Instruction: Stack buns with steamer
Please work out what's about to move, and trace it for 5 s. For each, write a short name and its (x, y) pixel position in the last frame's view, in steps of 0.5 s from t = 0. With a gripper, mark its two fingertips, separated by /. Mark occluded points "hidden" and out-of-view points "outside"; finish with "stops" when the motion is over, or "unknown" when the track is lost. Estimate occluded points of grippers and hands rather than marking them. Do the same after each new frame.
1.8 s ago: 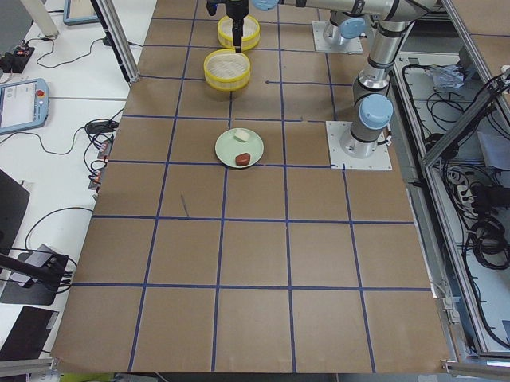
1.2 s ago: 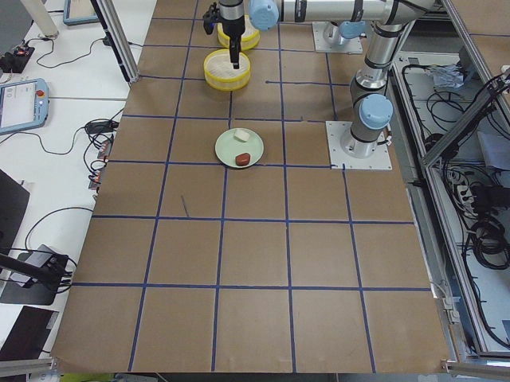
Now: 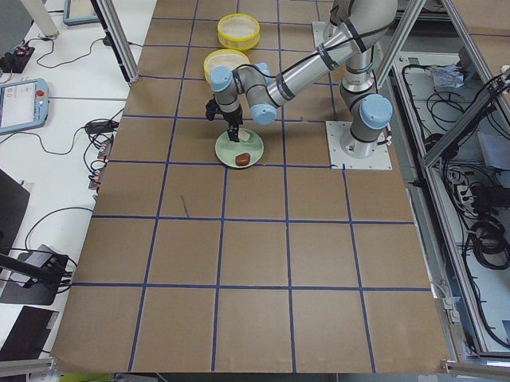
white bun: (242, 135) (241, 135) (236, 120) (222, 81) (227, 61) (227, 62) (227, 64) (227, 64) (227, 64) hidden hidden
robot's left gripper: (237, 141)/(241, 124) (238, 140)/(240, 131) (231, 128)/(232, 127) (219, 85)/(219, 84) (228, 60)/(227, 59) (229, 65)/(228, 59) (225, 66)/(222, 51) (216, 88)/(215, 74) (212, 116)/(213, 101) (213, 125)/(215, 110) (214, 127)/(216, 112)
robot's right gripper: outside outside outside outside outside outside outside outside (245, 3)/outside (241, 15)/(242, 7) (238, 20)/(239, 13)

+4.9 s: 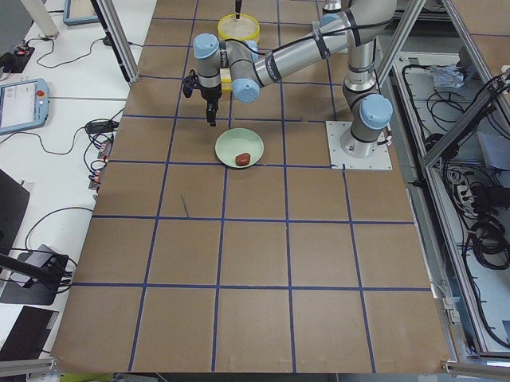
brown bun: (242, 159) (242, 159) (243, 159) (243, 158) (241, 155) (235, 149) (229, 143) (224, 115) (223, 106) (222, 98) (222, 90)
yellow steamer tier: (238, 32) (238, 32) (238, 32) (238, 32) (237, 29) (235, 23) (233, 17) (228, 37) (227, 45) (227, 52) (227, 58)
robot's left gripper: (214, 126)/(216, 111) (224, 146)/(226, 130) (238, 160)/(239, 144) (243, 163)/(244, 149) (244, 161)/(244, 154) (240, 157)/(240, 156) (229, 142)/(229, 141) (224, 115)/(224, 114) (223, 93)/(223, 92) stops
robot's right gripper: (238, 19)/(239, 11) (238, 23)/(239, 16) (239, 23)/(239, 17) (239, 23)/(239, 19) (239, 21)/(239, 21) (238, 15)/(238, 14) (235, 6)/(235, 5) (228, 28)/(229, 28) (226, 44)/(226, 43) (229, 45)/(229, 44) (232, 45)/(232, 44)

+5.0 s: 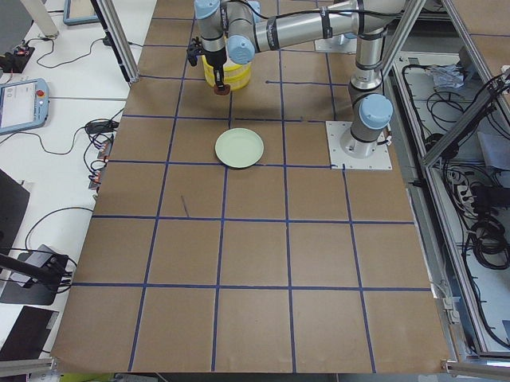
brown bun: (222, 89) (223, 78) (224, 67) (227, 61) (231, 56) (233, 52) (230, 59) stops
robot's left gripper: (222, 91)/(222, 89) (222, 90)/(222, 89) (224, 77)/(224, 75) (230, 51)/(230, 49) (236, 51)/(236, 50) (233, 56)/(232, 50) (232, 56)/(230, 45) (231, 55)/(230, 43) (225, 64)/(226, 50) (243, 62)/(244, 48) (245, 59)/(246, 43)
robot's right gripper: (232, 45)/(232, 44) (232, 46)/(233, 44) (232, 41)/(235, 35) (241, 7)/outside outside outside stops

